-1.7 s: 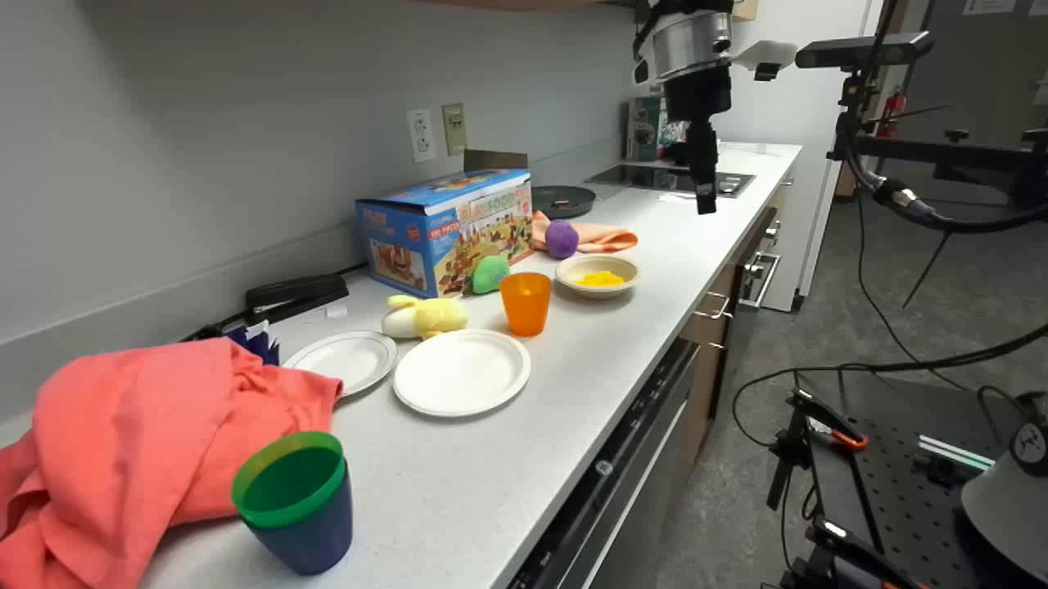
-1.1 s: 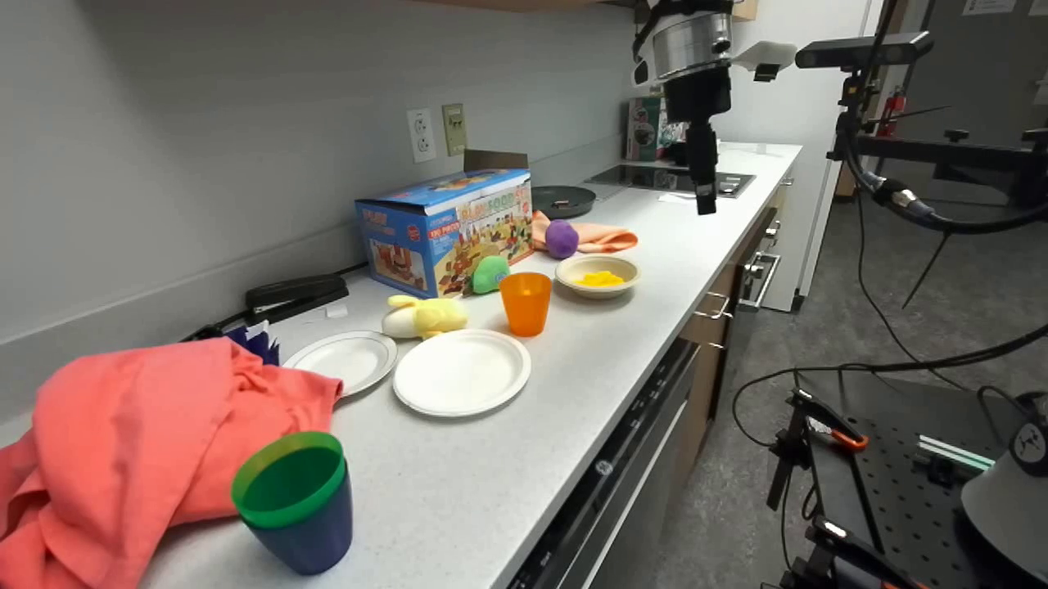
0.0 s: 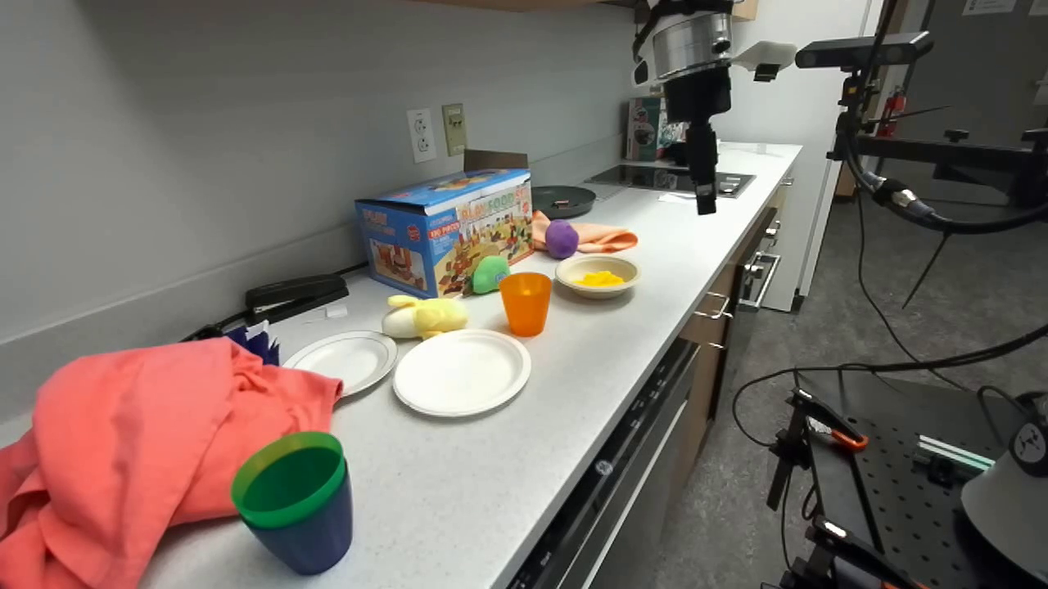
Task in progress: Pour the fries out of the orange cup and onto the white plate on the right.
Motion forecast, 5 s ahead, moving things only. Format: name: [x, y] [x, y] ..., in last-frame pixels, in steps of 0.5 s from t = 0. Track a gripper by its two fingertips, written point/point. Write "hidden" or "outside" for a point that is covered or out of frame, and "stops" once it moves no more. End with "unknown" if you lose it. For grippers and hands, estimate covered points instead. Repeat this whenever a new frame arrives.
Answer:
gripper: [708, 199]/[707, 212] [708, 199]/[707, 212] [703, 201]/[702, 214] [654, 221]/[649, 234] [616, 248]/[609, 266] [603, 247]/[593, 266] [550, 263]/[531, 282] [524, 284]/[503, 308] [522, 294]/[501, 319] [508, 299]/[497, 312] [505, 292]/[505, 293]

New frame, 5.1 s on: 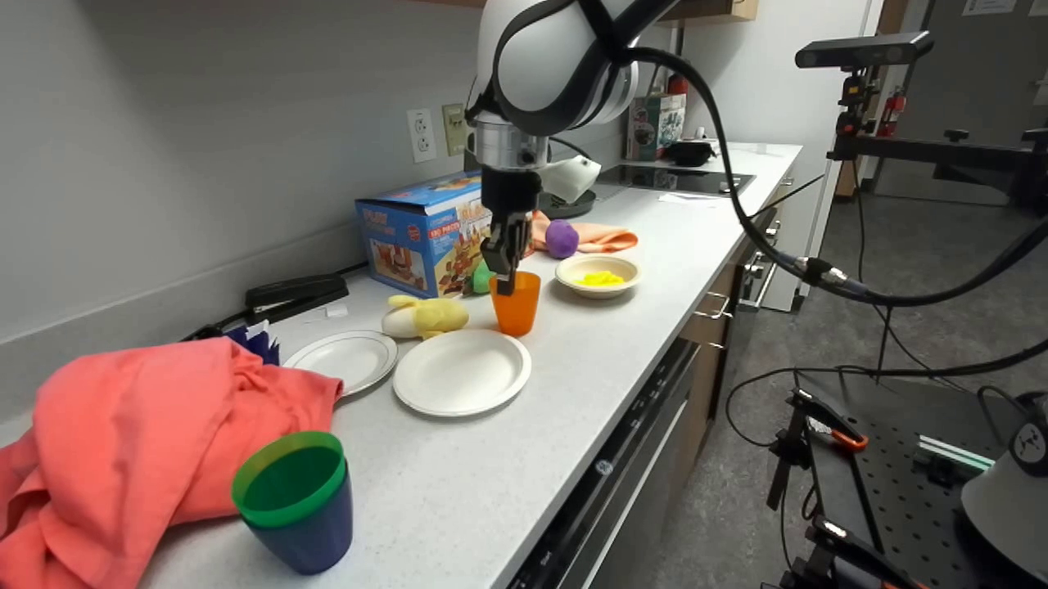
orange plastic cup: [514, 303] [534, 286] [554, 269] [572, 254] [578, 251] [581, 253] [590, 252] [592, 252] [595, 251] [599, 249] [604, 243]
gripper: [506, 291]/[505, 292] [505, 284]/[504, 285] [519, 250]/[518, 251] [566, 229]/[564, 229] [566, 229]/[565, 229] [570, 230]/[569, 230] [581, 228]/[579, 228] [581, 228]/[580, 228] [581, 229]/[580, 229] [587, 227]/[585, 226] [594, 218]/[592, 217]

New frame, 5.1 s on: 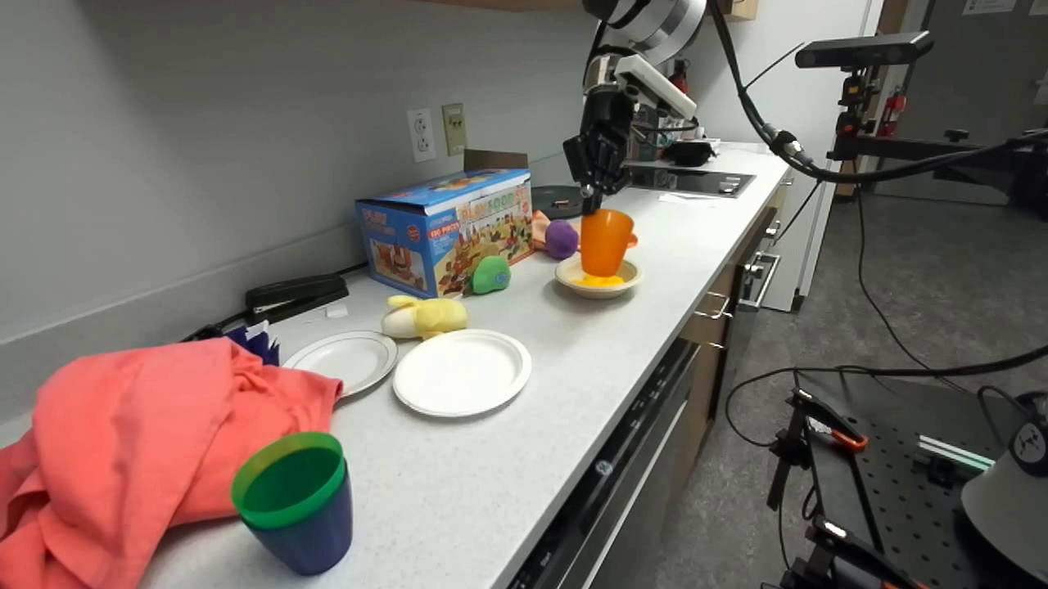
orange plastic cup: [604, 242] [592, 234] [593, 232] [587, 219] [581, 205] [578, 200] [581, 199] [589, 202] [594, 209] [588, 229] [586, 257]
gripper: [594, 217]/[592, 216] [582, 210]/[581, 209] [584, 210]/[582, 209] [583, 207]/[581, 206] [577, 188]/[575, 186] [577, 189]/[575, 187] [577, 192]/[576, 190] [583, 187]/[581, 186] [585, 198]/[583, 197] [576, 208]/[574, 207] [571, 238]/[569, 237]

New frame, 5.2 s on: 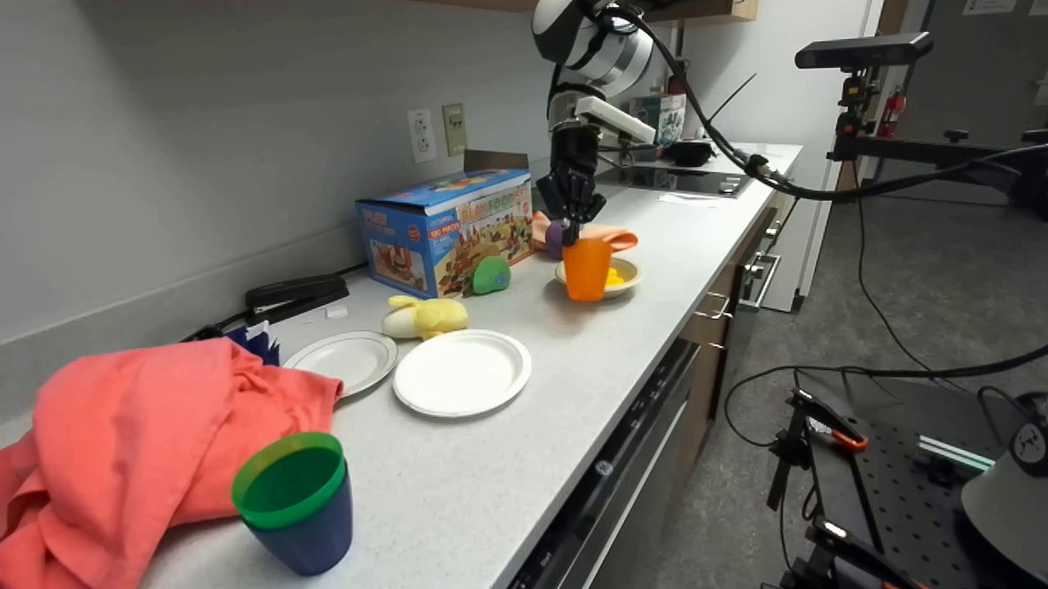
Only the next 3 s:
orange plastic cup: [586, 268] [590, 290] [587, 305] [575, 305] stops
gripper: [573, 246]/[572, 246] [579, 268]/[578, 268] [585, 292]/[585, 292] [565, 291]/[565, 292] [569, 291]/[569, 292] [579, 288]/[577, 296] [590, 282]/[584, 305]

